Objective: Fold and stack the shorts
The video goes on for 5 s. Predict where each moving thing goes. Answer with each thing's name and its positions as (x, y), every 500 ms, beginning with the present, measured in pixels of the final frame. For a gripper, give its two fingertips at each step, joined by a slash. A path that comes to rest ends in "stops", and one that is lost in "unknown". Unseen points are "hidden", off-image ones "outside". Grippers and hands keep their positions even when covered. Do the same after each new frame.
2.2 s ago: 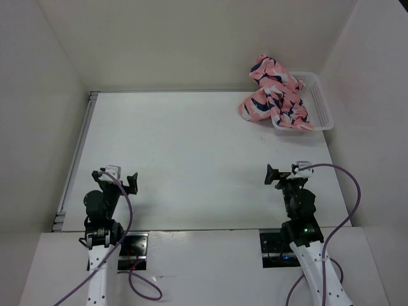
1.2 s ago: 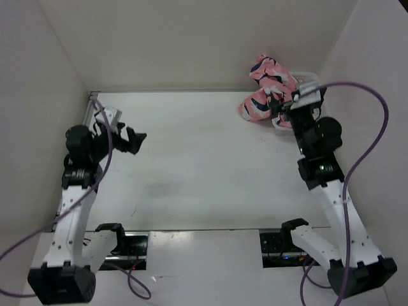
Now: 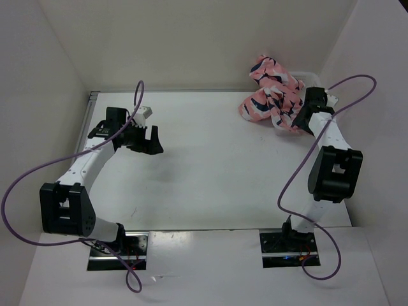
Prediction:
pink shark-print shorts: (274, 97) (274, 97) (275, 97) (275, 98) (275, 98) (275, 97) (276, 95) (267, 76) (230, 70) (190, 126) (187, 156)
robot's left gripper: (147, 147)/(163, 150) (148, 148)/(163, 151) (147, 148)/(163, 152) (147, 148)/(163, 152) (148, 149)/(163, 153) (149, 149)/(164, 153) (149, 145)/(164, 150) (147, 140)/(163, 145) (129, 129)/(147, 134) (118, 139)/(138, 142) (127, 148)/(145, 149)
robot's right gripper: (302, 127)/(316, 135) (304, 133)/(306, 134) (303, 132)/(317, 144) (299, 127)/(308, 139) (301, 129)/(307, 136) (305, 132)/(305, 132) (305, 113)/(305, 113) (297, 36)/(297, 36) outside (208, 121)/(210, 120) (230, 164)/(242, 150)

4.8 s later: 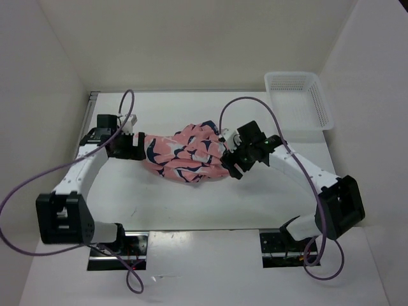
pink shark-print shorts: (187, 156) (187, 156) (187, 156) (187, 156) (186, 155) (178, 133) (166, 95) (178, 122) (146, 106) (131, 104) (147, 122)
robot's left gripper: (125, 155)/(145, 156) (129, 133)/(147, 134) (136, 137)/(151, 137) (147, 145)/(147, 145) (142, 132)/(142, 132) (133, 120)/(133, 120) (97, 46)/(97, 46) (119, 139)/(119, 139) (43, 54)/(43, 54) (26, 15)/(26, 15) (107, 51)/(107, 51)
robot's right gripper: (231, 175)/(242, 162) (233, 154)/(245, 140) (233, 155)/(242, 140) (234, 159)/(242, 143) (234, 165)/(240, 149) (233, 138)/(233, 138) (234, 44)/(234, 44) (239, 137)/(239, 137) (230, 64)/(230, 64) (224, 65)/(224, 65) (224, 82)/(224, 82)

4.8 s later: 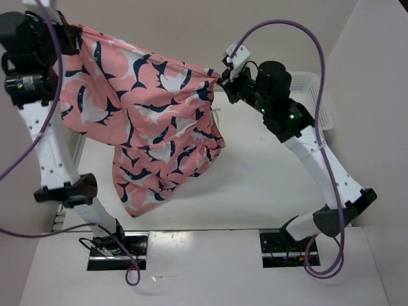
pink shark-print shorts: (140, 119) (157, 128) (171, 136) (171, 136) (171, 135) (169, 134) (166, 134) (166, 134) (166, 134) (166, 134) (173, 140)
robot's left gripper: (76, 27)/(76, 27) (124, 64)/(124, 64) (111, 79)/(131, 79) (122, 162)/(135, 162) (126, 158)/(133, 158) (123, 127)/(126, 127) (117, 140)/(131, 141) (115, 183)/(130, 186) (120, 186)/(135, 190) (126, 186)/(131, 187) (125, 169)/(125, 169)
robot's right gripper: (219, 78)/(219, 78) (223, 95)/(224, 95) (223, 102)/(241, 97) (225, 144)/(237, 140) (225, 148)/(230, 146) (228, 149)/(228, 149) (220, 151)/(220, 151) (221, 149)/(221, 149) (223, 147)/(223, 147) (223, 147)/(223, 147) (232, 156)/(232, 156)

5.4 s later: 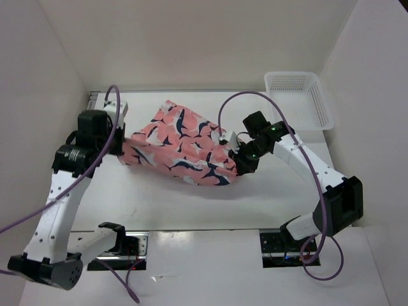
pink shark-print shorts: (183, 148) (186, 138) (192, 133) (199, 133) (198, 134) (197, 135) (193, 145) (182, 163) stops
robot's left gripper: (121, 141)/(121, 141) (151, 102)/(151, 102) (162, 89)/(162, 89) (168, 81)/(183, 85) (131, 97)/(149, 99) (148, 133)/(160, 134) (145, 154)/(145, 154) (128, 151)/(141, 153) (139, 136)/(152, 138) (146, 132)/(155, 134) (151, 135)/(151, 135)
robot's right gripper: (239, 173)/(239, 173) (247, 158)/(247, 158) (250, 147)/(250, 147) (254, 132)/(269, 133) (235, 124)/(251, 118) (236, 135)/(249, 128) (236, 136)/(236, 136) (216, 134)/(228, 124) (242, 150)/(254, 142) (238, 157)/(249, 150) (242, 152)/(242, 152)

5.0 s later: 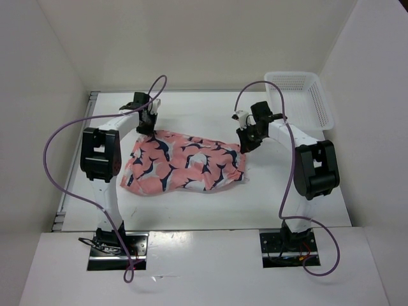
pink shark-print shorts: (180, 163) (179, 157) (180, 154) (180, 154) (180, 155) (183, 156) (185, 156) (186, 156) (186, 156) (188, 156) (197, 155)
robot's left gripper: (151, 135)/(151, 135) (143, 121)/(143, 121) (131, 123)/(144, 124) (125, 124)/(142, 126) (151, 125)/(167, 130) (183, 146)/(196, 154) (186, 144)/(199, 152) (186, 143)/(199, 152) (187, 143)/(200, 152) (185, 142)/(200, 152) (148, 139)/(166, 145)
robot's right gripper: (242, 152)/(242, 152) (242, 144)/(242, 144) (240, 142)/(255, 138) (234, 165)/(249, 169) (234, 163)/(243, 167) (240, 165)/(240, 165) (235, 157)/(248, 157) (236, 151)/(251, 153) (237, 153)/(240, 153) (242, 147)/(242, 147) (251, 144)/(251, 144)

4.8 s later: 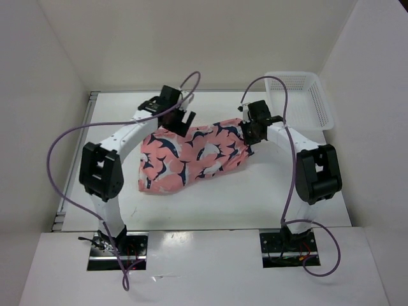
pink shark-print shorts: (191, 155) (204, 154) (216, 150) (216, 153) (211, 155) (208, 155) (208, 155) (208, 155) (207, 154) (207, 154) (206, 149)
robot's left gripper: (167, 126)/(185, 134) (146, 154)/(164, 159) (172, 149)/(174, 150) (188, 148)/(188, 148) (186, 147)/(186, 147) (182, 146)/(185, 146) (171, 131)/(181, 134) (178, 152)/(188, 155) (178, 156)/(185, 158) (183, 157)/(183, 157) (187, 131)/(187, 131)
robot's right gripper: (246, 143)/(246, 143) (258, 139)/(258, 139) (266, 127)/(266, 127) (220, 131)/(220, 131) (197, 150)/(199, 147) (187, 151)/(194, 139) (204, 168)/(208, 156) (201, 172)/(205, 159) (200, 175)/(204, 164) (201, 170)/(201, 170) (201, 168)/(201, 168)

